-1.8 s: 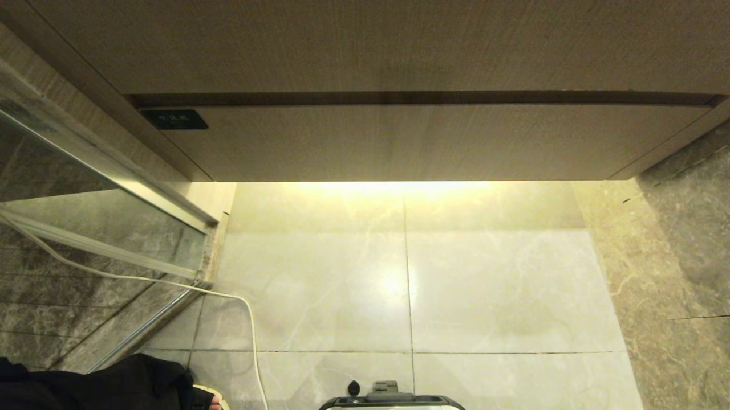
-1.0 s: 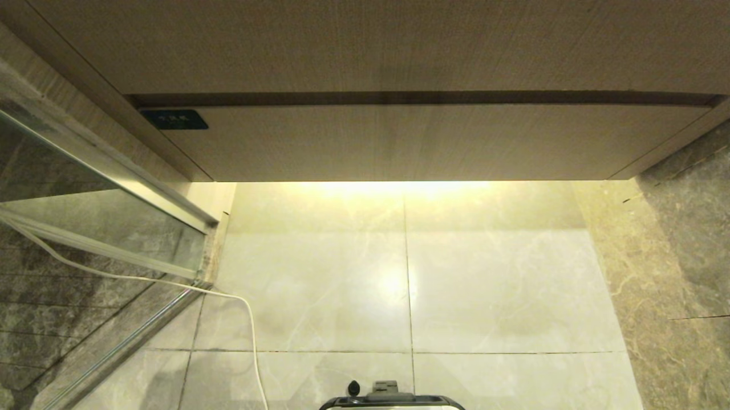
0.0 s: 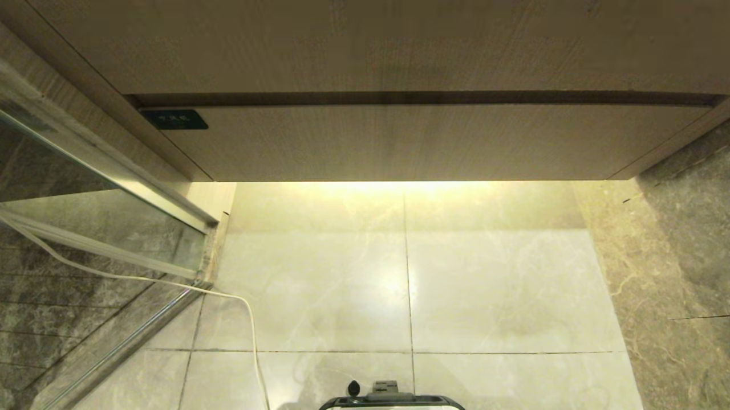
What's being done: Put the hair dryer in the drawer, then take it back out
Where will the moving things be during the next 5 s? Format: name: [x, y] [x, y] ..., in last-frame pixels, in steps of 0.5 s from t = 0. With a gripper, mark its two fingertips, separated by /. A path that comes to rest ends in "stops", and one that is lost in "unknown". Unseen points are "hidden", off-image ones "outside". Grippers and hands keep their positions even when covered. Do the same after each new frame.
robot's right gripper: outside outside outside outside outside outside outside outside outside [648, 114]/[648, 114] [548, 192]/[549, 190]

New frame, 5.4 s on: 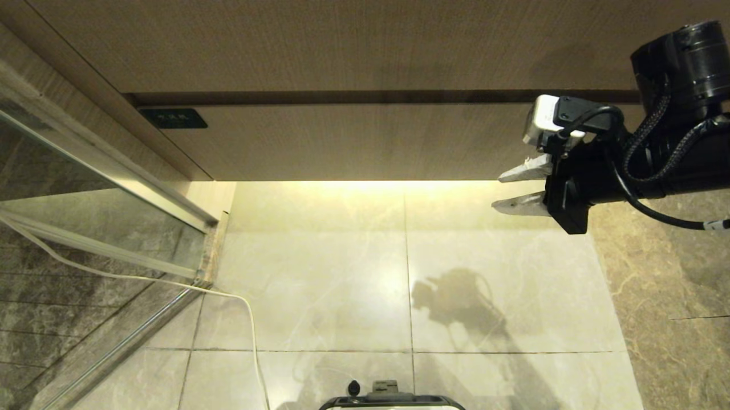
wooden drawer: [417, 134] [417, 134] [417, 134] [417, 134] [417, 134] [417, 138] [418, 147] [418, 161] [419, 171] [419, 176] [420, 185]
robot's right gripper: [492, 202]/[499, 176] [478, 160]/[494, 102] [483, 171]/[498, 107] [476, 155]/[493, 93] [464, 148]/[483, 88] [462, 168]/[477, 112] [481, 204]/[495, 152] [503, 227]/[519, 175] [584, 267]/[599, 197] [700, 352]/[725, 255] outside

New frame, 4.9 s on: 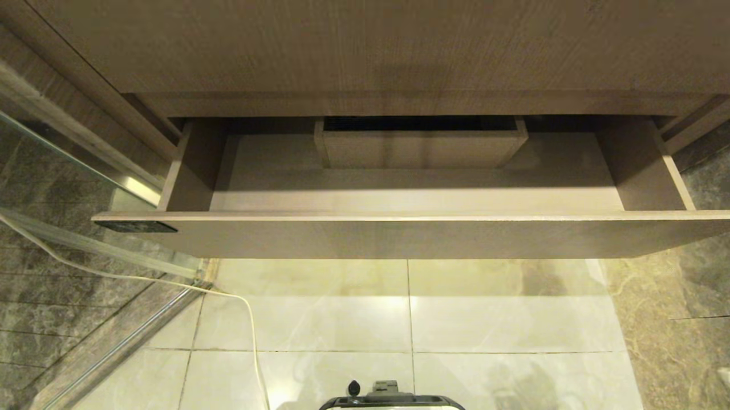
wooden drawer: [420, 182] [420, 192] [421, 203] [421, 212] [421, 217] [421, 222] [421, 224] [421, 224] [423, 224] [452, 230] [499, 245]

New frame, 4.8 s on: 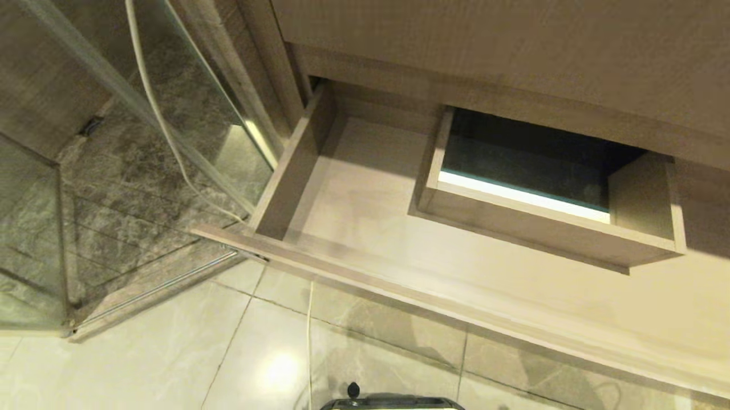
wooden drawer: [497, 244] [501, 246] [499, 247] [503, 246] [492, 261] [484, 269] [477, 276] [472, 280] [465, 282] [463, 284] [461, 287]

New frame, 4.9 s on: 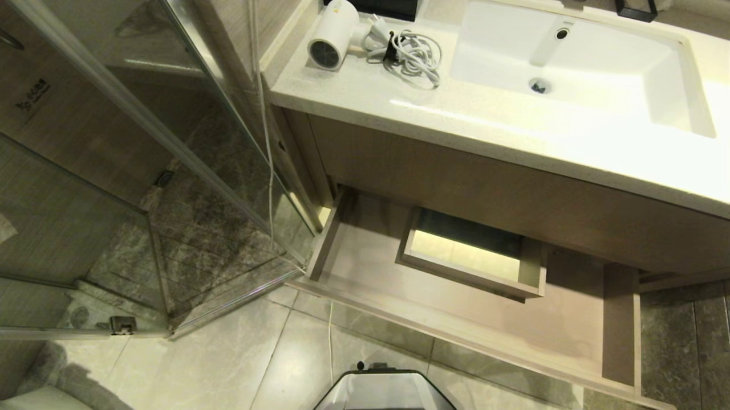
wooden drawer: [461, 286] [463, 291] [466, 309] [469, 328] [472, 347] [472, 348] [473, 351] [474, 361] stops

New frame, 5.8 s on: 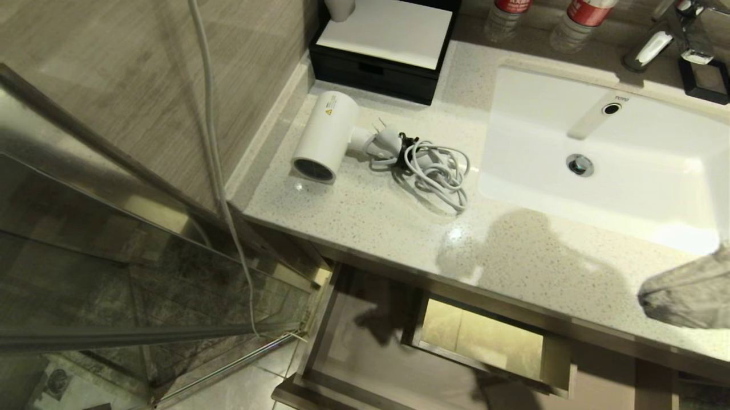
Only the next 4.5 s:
robot's right gripper: [657, 308]/[653, 304] [520, 245]/[519, 242] [444, 182]/[445, 180] [391, 145]/[392, 144] [364, 169]/[386, 133] [361, 177]/[391, 122] [385, 172]/[417, 114] [383, 157]/[414, 95] [379, 159]/[410, 98] [374, 163]/[404, 103]

